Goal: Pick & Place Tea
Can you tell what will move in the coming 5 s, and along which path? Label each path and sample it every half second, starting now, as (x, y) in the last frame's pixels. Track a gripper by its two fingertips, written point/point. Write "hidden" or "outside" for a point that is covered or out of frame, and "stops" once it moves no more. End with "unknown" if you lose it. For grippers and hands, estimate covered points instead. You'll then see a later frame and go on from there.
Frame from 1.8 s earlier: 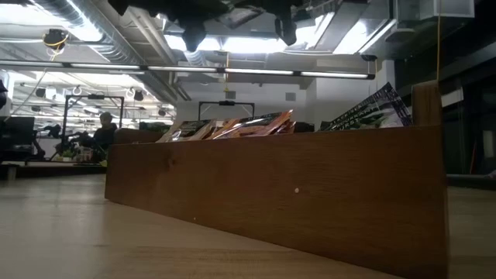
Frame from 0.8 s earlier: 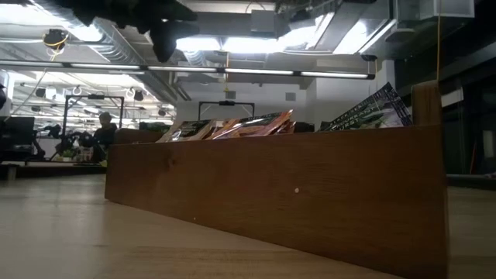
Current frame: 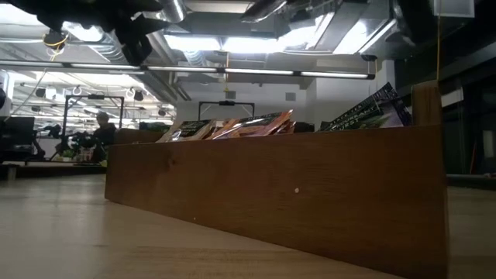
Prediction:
dark purple tea packet 1: (265, 5) (297, 50) (330, 95) (348, 117) (353, 120) stops
robot's right gripper: outside outside (349, 65)/(349, 65) (333, 104)/(334, 104) (335, 102)/(348, 116) (338, 78)/(358, 100) (331, 52)/(352, 73) (335, 25)/(350, 51) (330, 46)/(341, 70) (335, 63)/(347, 86) (343, 74)/(355, 99)

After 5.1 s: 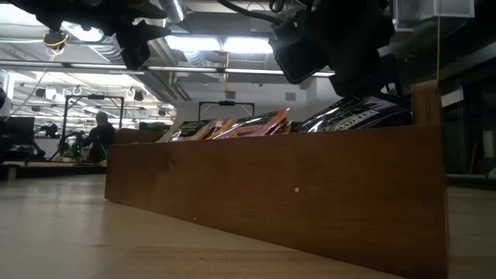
dark purple tea packet 1: (353, 119) (353, 117) (349, 111) (354, 99) (352, 99) (355, 105) (357, 120) (357, 132) (353, 137) stops
robot's right gripper: (344, 77)/(356, 102) (351, 92)/(353, 96) (349, 81)/(349, 82) (366, 58)/(366, 59) (366, 62)/(366, 63) (370, 64)/(371, 64) (374, 87)/(375, 88) (365, 51)/(386, 81) (365, 59)/(384, 80) (379, 57)/(389, 68) (381, 85)/(392, 96)

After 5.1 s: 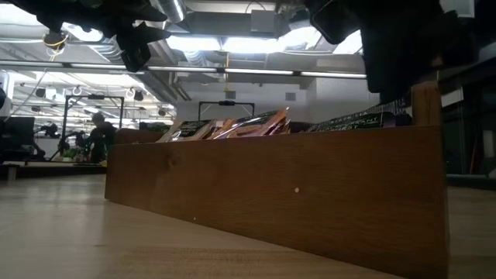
dark purple tea packet 1: (353, 137) (353, 137) (353, 136) (348, 133) (343, 130) (344, 133) (345, 136) (346, 138) (341, 133) (322, 114) (322, 114)
robot's right gripper: (376, 87)/(387, 98) (372, 88)/(383, 99) (378, 102)/(386, 110) (378, 105)/(379, 105) (395, 80)/(396, 80) (385, 81)/(385, 81) (383, 77)/(384, 78) (387, 57)/(412, 83) (340, 87)/(353, 96) (352, 125)/(353, 125) (314, 65)/(315, 66)

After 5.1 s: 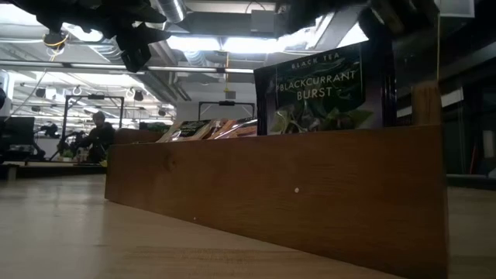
dark purple tea packet 1: (322, 114) (322, 114) (340, 129) (345, 133) stops
robot's left gripper: (169, 35)/(165, 21) (167, 39)/(163, 25) (167, 39)/(163, 25) (156, 50)/(152, 37) (191, 94)/(191, 88) (204, 132)/(205, 129) (204, 161)/(204, 161) (200, 173)/(200, 173) (192, 182)/(192, 182) (192, 191)/(193, 191) (195, 190)/(195, 190)
robot's right gripper: (295, 32)/(296, 33) outside (346, 99)/(347, 99) (304, 54)/(305, 54) (310, 101)/(311, 101) (290, 127)/(293, 130) (274, 118)/(277, 122) (257, 136)/(260, 139) (245, 142)/(247, 145) (252, 150)/(259, 158) (251, 177)/(259, 185)

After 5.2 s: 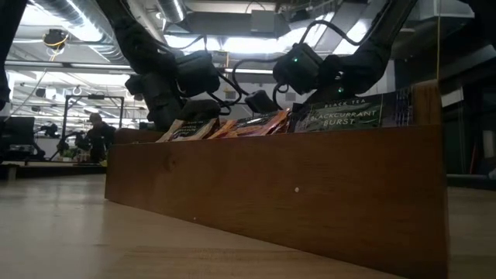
dark purple tea packet 2: hidden hidden hidden hidden (216, 98) (214, 59) (211, 56) (207, 50) stops
robot's left gripper: (198, 189)/(198, 189) (199, 189)/(199, 189) (196, 182)/(196, 181) (188, 126)/(191, 121) (184, 92)/(193, 80) (205, 62)/(209, 49) (201, 69)/(206, 57) (202, 67)/(207, 55) (207, 58)/(209, 52) (208, 55)/(208, 55) (208, 53)/(208, 53)
robot's right gripper: (243, 173)/(250, 181) (233, 161)/(239, 170) (235, 163)/(236, 165) (222, 146)/(222, 146) (228, 85)/(228, 85) (219, 50)/(219, 49) (219, 47)/(219, 47) (215, 39)/(215, 39) (212, 38)/(213, 37) (211, 40)/(213, 37) (203, 28)/(211, 36)

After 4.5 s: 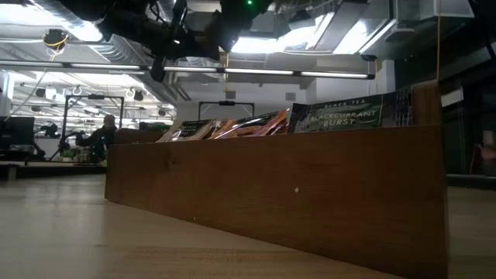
dark purple tea packet 2: (203, 47) (203, 49) (208, 43) (193, 30) (198, 28) (199, 29) (207, 35) (230, 36) (274, 36) (317, 35) (348, 77)
robot's left gripper: (208, 55)/(208, 55) (208, 54)/(208, 54) (215, 35)/(215, 35) (200, 18)/(200, 18) (207, 15)/(207, 15) (207, 17)/(207, 15) (198, 41)/(196, 32) (179, 62)/(176, 53) (174, 65)/(170, 57) (174, 65)/(171, 57) (176, 69)/(173, 61)
robot's right gripper: (211, 39)/(213, 37) (203, 29)/(211, 36) (205, 8)/(211, 27) (214, 23)/(220, 39) (209, 15)/(213, 26) (213, 24)/(213, 24) (220, 16)/(220, 16) (244, 16)/(244, 16) outside outside (372, 37)/(372, 38)

